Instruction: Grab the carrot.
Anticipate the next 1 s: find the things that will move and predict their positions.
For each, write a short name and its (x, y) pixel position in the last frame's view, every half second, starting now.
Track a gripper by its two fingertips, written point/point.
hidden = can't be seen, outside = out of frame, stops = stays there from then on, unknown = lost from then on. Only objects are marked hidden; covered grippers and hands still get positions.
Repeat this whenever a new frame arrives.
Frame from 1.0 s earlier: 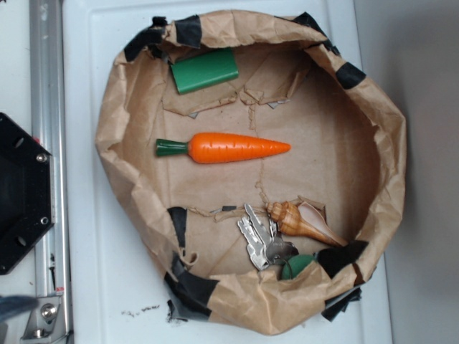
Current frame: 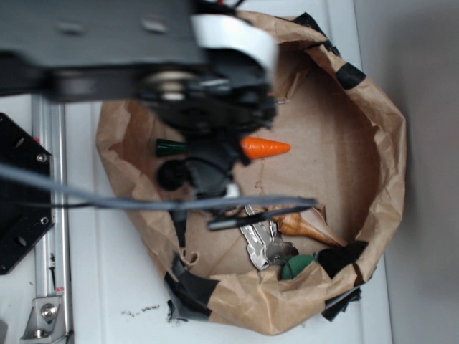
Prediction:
black robot gripper: (244, 162)/(247, 85) (243, 189)/(248, 102) (280, 172)/(283, 133)

